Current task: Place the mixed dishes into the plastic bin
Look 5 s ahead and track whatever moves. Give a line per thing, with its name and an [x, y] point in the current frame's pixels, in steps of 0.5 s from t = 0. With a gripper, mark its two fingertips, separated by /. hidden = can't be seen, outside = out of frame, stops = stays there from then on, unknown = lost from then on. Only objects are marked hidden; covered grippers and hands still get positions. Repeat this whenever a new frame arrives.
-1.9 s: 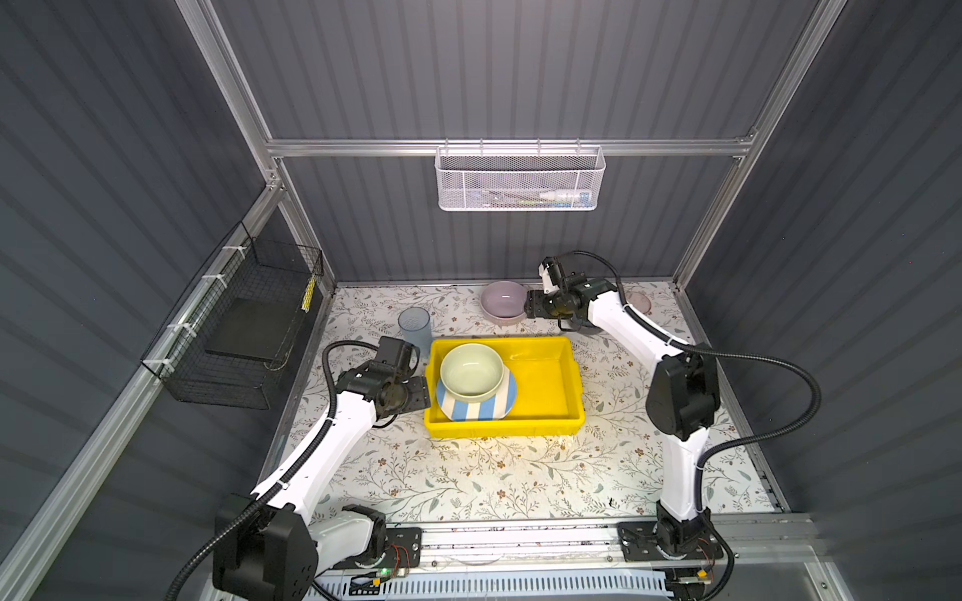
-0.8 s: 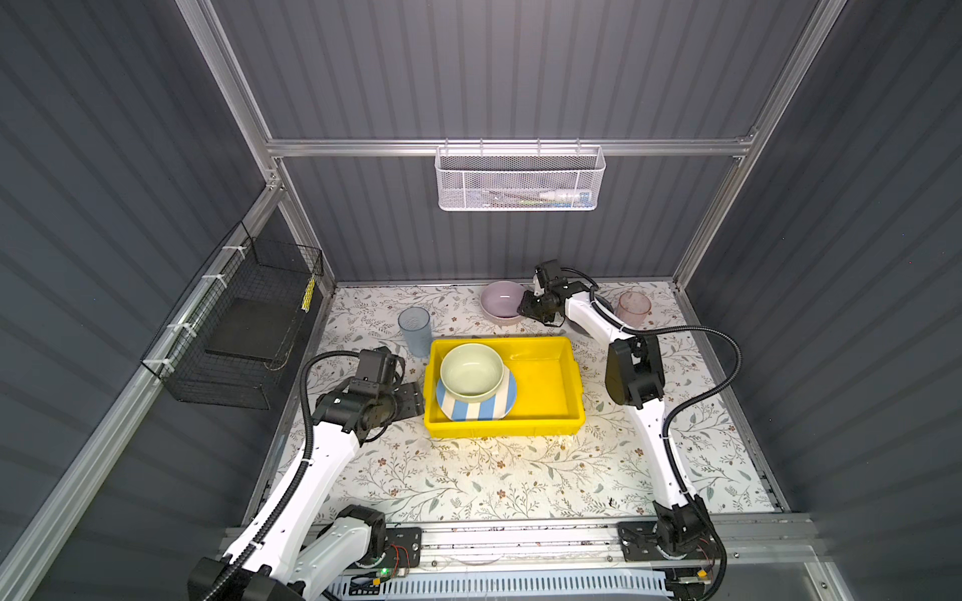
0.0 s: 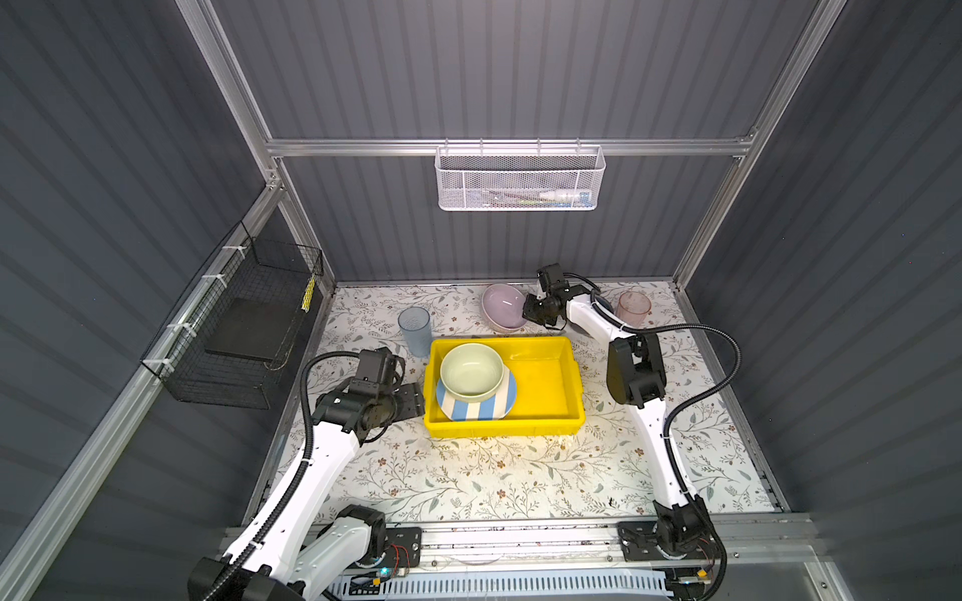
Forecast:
lilac bowl: [504, 308] [502, 309] [507, 293] [500, 306] [481, 336] [472, 355] [471, 361] stops
robot's right gripper: [523, 316]/[525, 317] [522, 318]/[524, 319] [527, 298]/[529, 298] [523, 303]/[526, 303] [504, 330]/[507, 330] [495, 343]/[497, 342] [494, 348]/[496, 347] [494, 352]/[496, 351] [492, 353]/[498, 350] [496, 334]/[518, 325] [559, 313]/[585, 316]

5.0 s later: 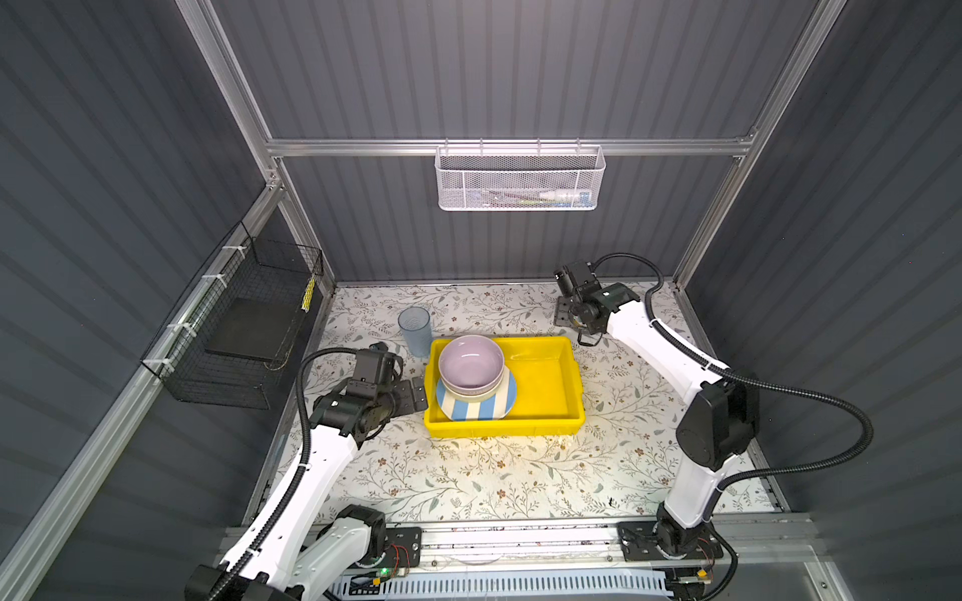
dark blue bowl: hidden hidden [586, 313] [586, 313] [586, 313] [586, 313] [582, 313] [571, 316] [566, 318] [565, 310] [552, 297]
robot's right gripper: [561, 314]/[587, 317] [578, 318]/[598, 330] [581, 321]/[596, 337] [579, 327]/[592, 342] [580, 319]/[593, 335] [580, 321]/[592, 336] [580, 326]/[589, 335] [584, 333]/[586, 335] [584, 334]/[587, 336] [587, 319]/[590, 320] [575, 301]/[578, 302]

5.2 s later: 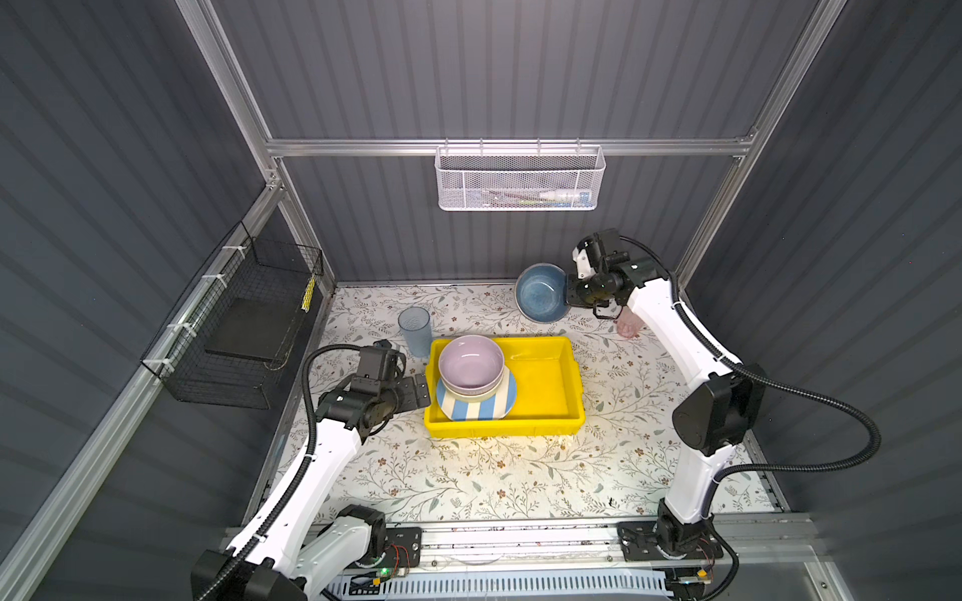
dark blue bowl: [543, 293] [495, 313] [478, 341] [476, 348] [474, 354] [472, 360] stops
robot's left gripper: [387, 397]/[426, 388] [382, 393]/[422, 385] [379, 392]/[420, 383] [379, 392]/[419, 383] [378, 392]/[419, 383] [378, 393]/[419, 384] [378, 393]/[419, 384] [378, 393]/[419, 384] [381, 389]/[421, 381] [383, 381]/[423, 375] [385, 377]/[425, 373]
robot's right gripper: [563, 298]/[566, 298] [516, 309]/[518, 308] [498, 336]/[500, 335] [492, 347]/[494, 346] [493, 351]/[495, 350] [491, 353]/[496, 351] [488, 353]/[497, 350] [487, 342]/[503, 336] [523, 321]/[550, 314] [613, 293]/[639, 298] [651, 304]/[665, 310]

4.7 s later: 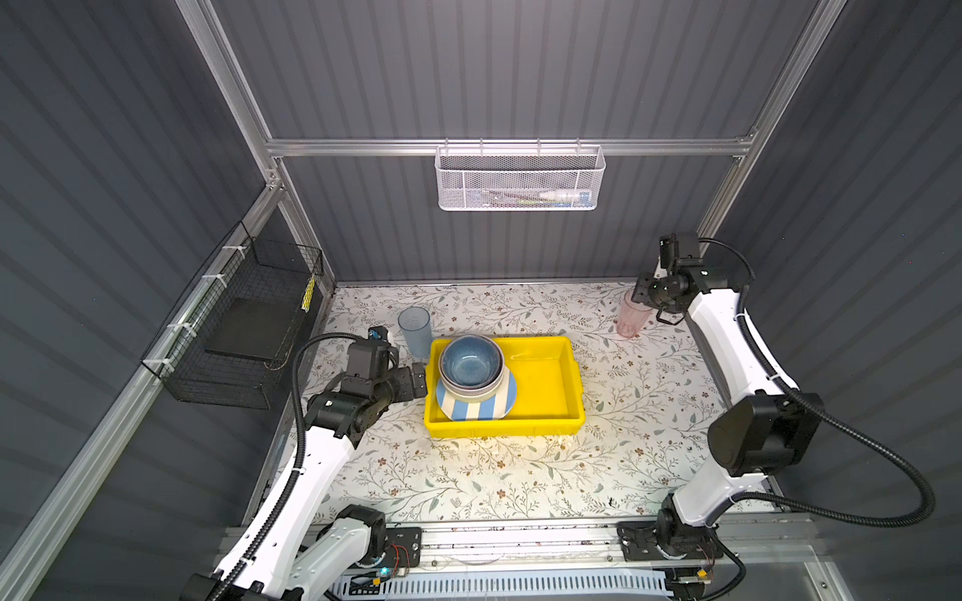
translucent pink cup: [634, 311] [632, 311] [629, 310] [628, 308] [627, 308] [625, 306] [602, 308] [568, 318] [557, 340] [554, 351] [553, 354]
robot's right gripper: [635, 293]/[657, 299] [655, 306]/[667, 312] [646, 307]/[657, 312] [649, 295]/[662, 302] [637, 298]/[648, 305] [640, 311]/[641, 312] [621, 300]/[623, 301] [584, 320]/[585, 320] [574, 345]/[576, 345] stops

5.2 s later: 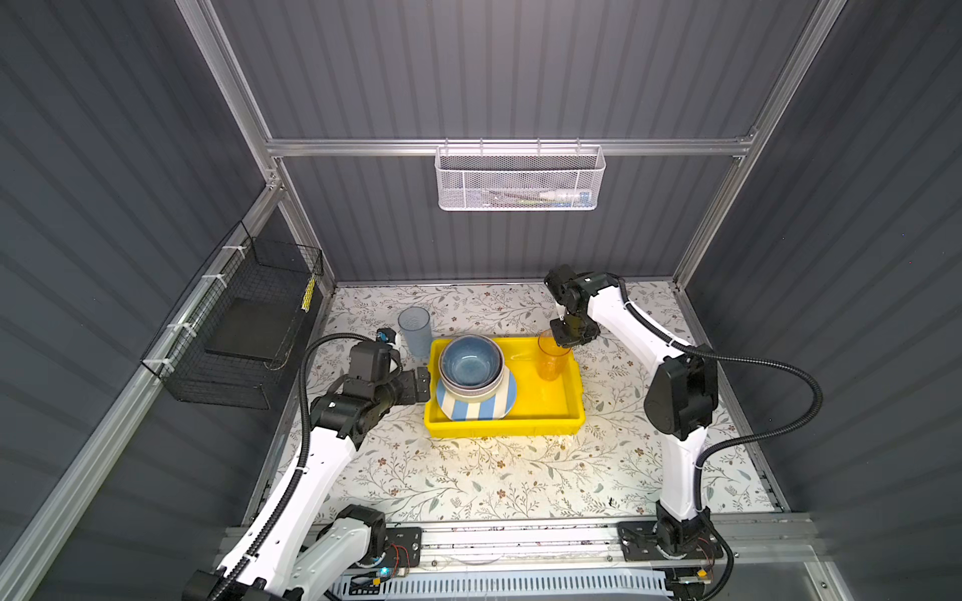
translucent blue cup: [416, 332] [416, 332] [416, 332] [416, 332] [416, 332] [415, 334] [417, 335] [418, 318] [434, 297] [477, 312] [485, 325]
robot's left gripper: [389, 378]/[429, 376] [388, 378]/[428, 376] [385, 340]/[420, 338] [378, 320]/[402, 314] [392, 324]/[407, 320] [399, 331]/[406, 329] [398, 333]/[400, 333] [398, 316]/[399, 316] [414, 292]/[416, 292] [463, 313]/[465, 313] [470, 326]/[472, 326]
robot's right gripper: [566, 345]/[574, 343] [564, 334]/[581, 331] [564, 343]/[589, 338] [572, 351]/[599, 345] [578, 347]/[605, 343] [576, 346]/[604, 343] [570, 351]/[598, 348] [566, 350]/[593, 346] [554, 338]/[581, 333] [520, 335]/[544, 324] [501, 329]/[523, 322]

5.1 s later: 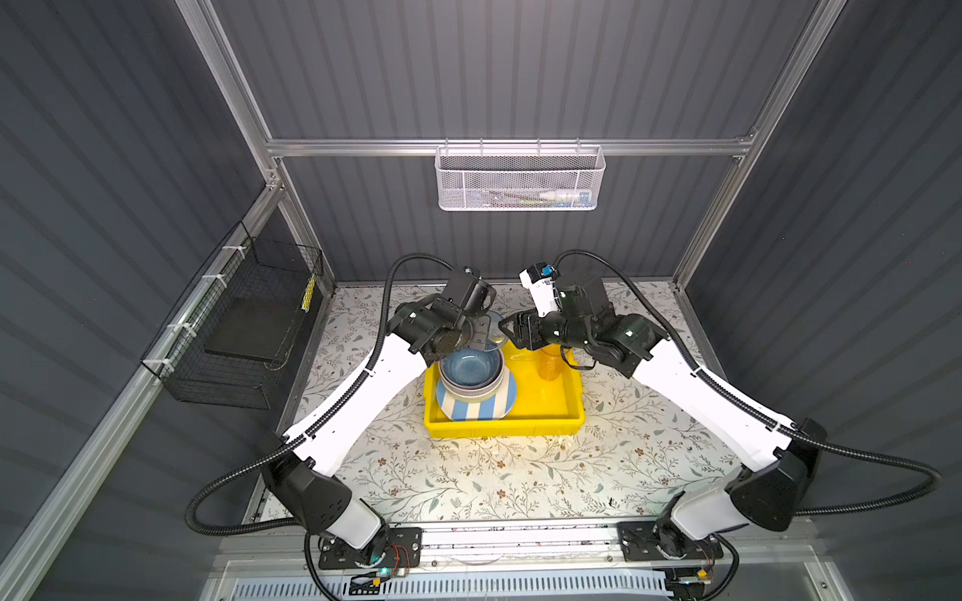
translucent blue cup: [487, 328] [488, 328] [488, 329] [506, 335] [528, 343] [546, 360] [557, 388] [561, 394] stops
robot's left gripper: [471, 326]/[473, 327] [472, 326]/[474, 326] [472, 325]/[475, 326] [474, 328]/[486, 330] [448, 332]/[482, 338] [413, 336]/[455, 338] [394, 344]/[436, 343] [392, 349]/[433, 348] [391, 349]/[432, 348] [390, 348]/[431, 347] [373, 337]/[415, 335]
robot's right gripper: [499, 326]/[520, 319] [496, 323]/[506, 319] [500, 321]/[504, 319] [511, 322]/[513, 322] [544, 327]/[546, 326] [568, 358]/[570, 357] [572, 382]/[575, 381] [576, 393]/[578, 393] [577, 395]/[579, 394] [571, 396]/[585, 392] [576, 360]/[609, 355]

